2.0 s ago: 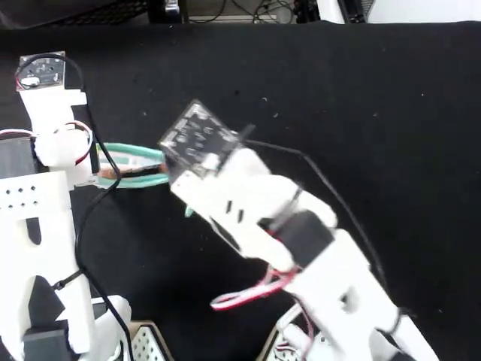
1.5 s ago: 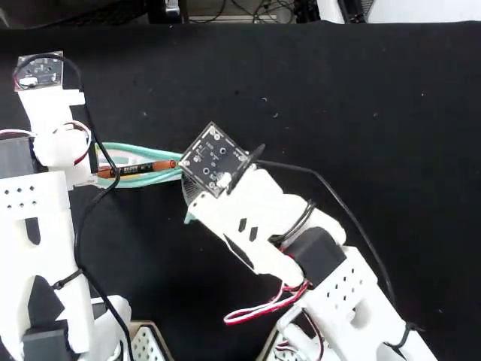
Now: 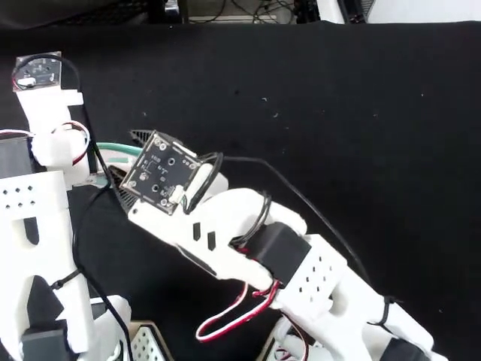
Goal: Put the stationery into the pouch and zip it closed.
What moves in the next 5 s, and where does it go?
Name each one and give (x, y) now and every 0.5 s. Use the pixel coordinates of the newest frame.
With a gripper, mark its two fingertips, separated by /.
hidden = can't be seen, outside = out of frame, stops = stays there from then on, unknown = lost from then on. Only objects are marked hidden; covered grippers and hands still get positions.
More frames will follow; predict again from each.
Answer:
right gripper: (108, 166)/(129, 132) (125, 191)/(138, 178) (129, 186)/(139, 171) (120, 186)/(126, 164) (122, 179)/(130, 166) (135, 175)/(140, 163) (127, 176)/(134, 164) (120, 178)/(129, 165) (118, 179)/(127, 167) (128, 174)/(118, 164) (132, 179)/(130, 154)

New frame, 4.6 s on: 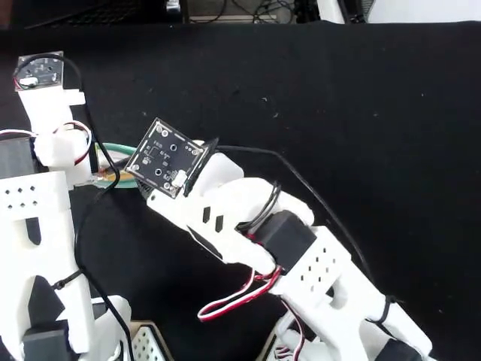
right gripper: (131, 172)/(116, 163) (132, 181)/(134, 151) (134, 190)/(151, 140) (139, 195)/(168, 131) (159, 183)/(181, 138) (179, 171)/(195, 145) (186, 167)/(197, 154) (191, 172)/(198, 163) (190, 175)/(199, 165) (185, 179)/(196, 165) (183, 182)/(195, 167)

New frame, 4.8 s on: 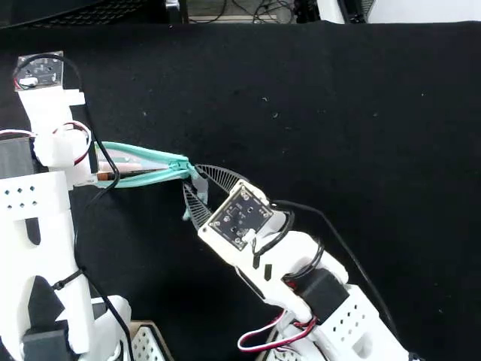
translucent teal zipper pouch: (139, 166) (139, 167) (139, 167) (139, 167) (139, 167) (138, 166) (138, 166) (139, 166) (139, 164) (137, 152) (125, 134)
left gripper: (86, 156)/(94, 154) (86, 156)/(94, 154) (86, 156)/(94, 154) (86, 156)/(94, 154) (86, 156)/(94, 154) (86, 156)/(94, 154) (86, 156)/(94, 154) (86, 156)/(94, 154) (86, 152)/(93, 151) (82, 134)/(89, 132) (62, 117)/(70, 115)
right gripper: (183, 181)/(195, 165) (184, 183)/(196, 168) (185, 186)/(198, 171) (184, 185)/(197, 170) (181, 183)/(196, 165) (179, 180)/(194, 161) (181, 177)/(193, 164) (185, 173)/(194, 165) (190, 163)/(195, 155) (174, 129)/(180, 119) (162, 106)/(168, 96)

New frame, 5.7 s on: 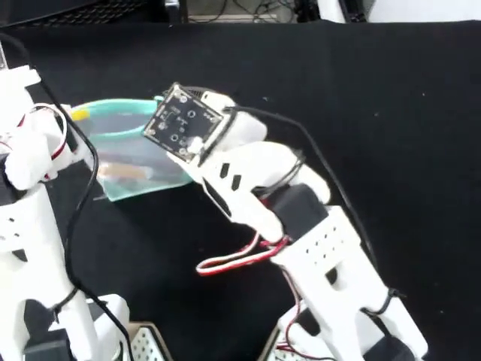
translucent teal zipper pouch: (131, 149) (130, 151) (139, 151) (150, 156) (148, 161) (148, 160) (144, 161) (141, 161) (138, 160) (135, 160) (133, 160)
brown and black marker: (138, 174) (138, 175) (143, 165) (151, 151) hidden hidden hidden hidden hidden hidden hidden
left gripper: (50, 118)/(87, 112) (44, 137)/(90, 132) (64, 147)/(111, 145) (70, 144)/(113, 136) (81, 172)/(122, 169) (116, 186)/(159, 196) (121, 174)/(162, 186) (118, 164)/(151, 174) (116, 166)/(136, 172) (114, 167)/(124, 170) (114, 167)/(124, 170)
right gripper: (158, 102)/(164, 92) (156, 104)/(162, 94) (143, 123)/(149, 113) (126, 145)/(131, 135) (129, 134)/(134, 124) (128, 134)/(134, 123) (128, 134)/(133, 124) (130, 136)/(136, 125) (133, 139)/(139, 128) (131, 143)/(138, 131) (115, 151)/(120, 141)

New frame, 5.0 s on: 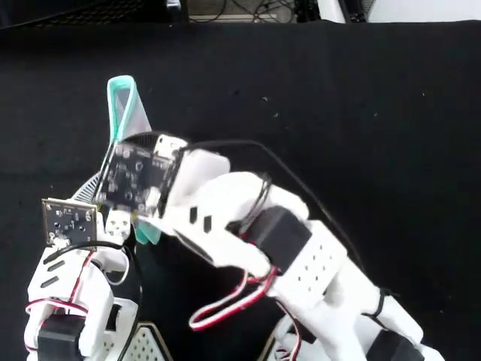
left gripper: (114, 167)/(124, 170) (113, 167)/(123, 170) (109, 166)/(119, 169) (106, 165)/(115, 168) (102, 165)/(112, 167) (107, 166)/(117, 168) stops
right gripper: (115, 151)/(120, 141) (113, 158)/(119, 148) (111, 156)/(116, 147) (109, 155)/(114, 145) (107, 153)/(112, 144) (113, 145)/(119, 135) (122, 140)/(128, 131) (121, 134)/(127, 124) (117, 131)/(123, 120) (119, 131)/(126, 121) (123, 133)/(130, 116)

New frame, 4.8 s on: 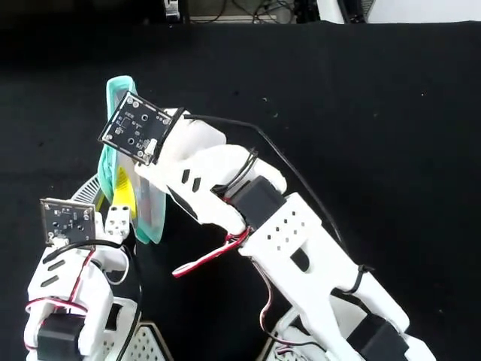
right gripper: (124, 123)/(131, 114) (120, 147)/(130, 120) (114, 154)/(126, 127) (115, 152)/(126, 131) (125, 138)/(131, 128) (133, 128)/(140, 117) (124, 148)/(138, 126) (116, 154)/(131, 124) (115, 149)/(127, 121) (117, 144)/(128, 123) (120, 139)/(128, 125)

